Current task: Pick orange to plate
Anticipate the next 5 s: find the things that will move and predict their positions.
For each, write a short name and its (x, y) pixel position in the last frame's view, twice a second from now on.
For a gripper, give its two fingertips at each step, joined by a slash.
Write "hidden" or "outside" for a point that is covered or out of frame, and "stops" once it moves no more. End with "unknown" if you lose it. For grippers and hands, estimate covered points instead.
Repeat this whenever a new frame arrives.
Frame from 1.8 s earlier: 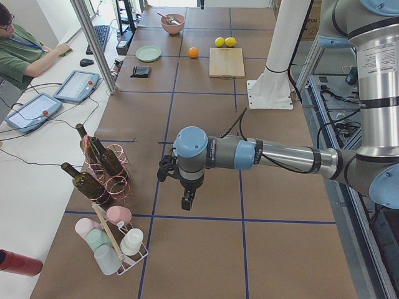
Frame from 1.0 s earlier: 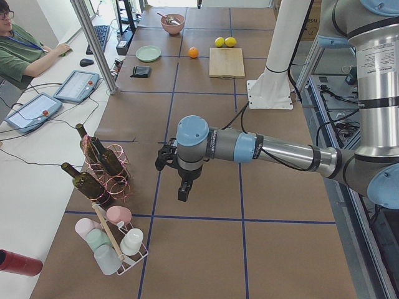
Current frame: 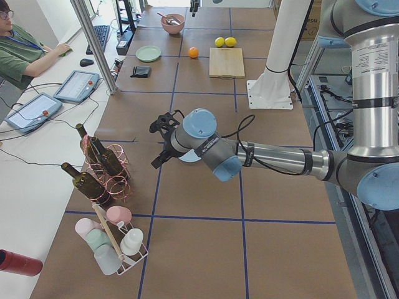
light blue plate: (190, 151) (190, 151) (190, 151) (190, 151) (189, 150) (187, 143) (183, 124) (179, 105) (182, 94) (187, 90) (188, 90)
robot's left gripper: (157, 164)/(173, 150) (172, 169)/(182, 153) (180, 167)/(183, 155) (184, 166)/(185, 156) (184, 165)/(185, 158) (184, 161)/(185, 160) (184, 148)/(184, 148) (176, 120)/(176, 120) (184, 97)/(184, 97) (187, 100)/(187, 99) (187, 100)/(187, 97)

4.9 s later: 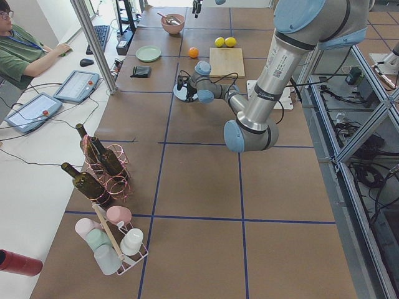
robot's left gripper: (187, 101)/(187, 99) (186, 101)/(189, 89) (168, 116)/(177, 105) (157, 167)/(169, 152) (170, 212)/(179, 191) (178, 223)/(187, 200) stops
robot's right gripper: (196, 19)/(193, 14) (195, 18)/(192, 14) (194, 18)/(192, 14) (194, 19)/(191, 15) (190, 22)/(187, 18) (186, 35)/(184, 30) (188, 50)/(187, 44) (191, 55)/(190, 48) (193, 57)/(191, 49) stops

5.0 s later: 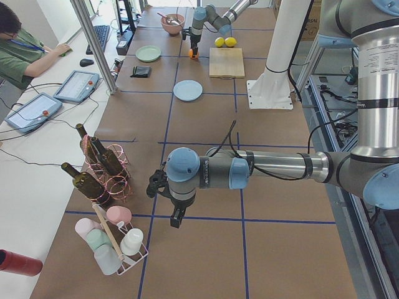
orange: (193, 54) (191, 60) (189, 67) (189, 74) (188, 82) (188, 88) stops
robot's right gripper: (193, 58)/(191, 51) (192, 57)/(191, 51) (188, 70)/(189, 62) (181, 86)/(183, 78) (183, 92)/(185, 83) (185, 93)/(186, 84) (178, 84)/(180, 75) (166, 51)/(166, 44) (169, 19)/(166, 14) (189, 10)/(187, 5) (202, 8)/(201, 3)

